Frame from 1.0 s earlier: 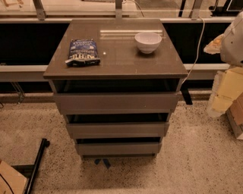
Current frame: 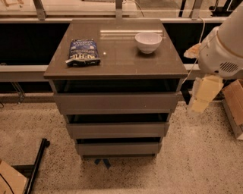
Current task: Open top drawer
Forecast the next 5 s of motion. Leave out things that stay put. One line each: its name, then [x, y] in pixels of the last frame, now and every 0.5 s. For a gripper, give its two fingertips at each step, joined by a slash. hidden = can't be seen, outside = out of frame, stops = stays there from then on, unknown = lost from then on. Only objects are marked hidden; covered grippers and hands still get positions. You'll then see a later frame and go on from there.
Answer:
robot gripper: [185, 55]/[193, 114] [179, 59]/[187, 112] [180, 63]/[188, 116] [178, 73]/[183, 123] [175, 80]/[179, 125] [173, 80]/[174, 123] [171, 81]/[170, 122] [168, 81]/[166, 120] [164, 81]/[161, 115] [159, 83]/[155, 114] [155, 85]/[151, 112]

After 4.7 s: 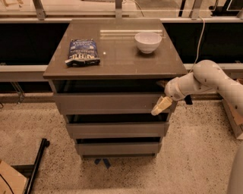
grey drawer: [116, 95] [116, 96] [116, 96] [116, 98] [116, 99] [116, 101] [116, 102] [117, 104] [117, 107] [117, 109] [116, 112]
robot gripper: [157, 83]/[153, 114] [154, 86]/[150, 112] [151, 89]/[148, 109] [149, 92]/[146, 108] [149, 94]/[146, 109] [149, 96]/[147, 112] [151, 97]/[149, 119] [153, 98]/[151, 125] [157, 102]/[155, 133] [160, 106]/[159, 139] [159, 110]/[159, 140]

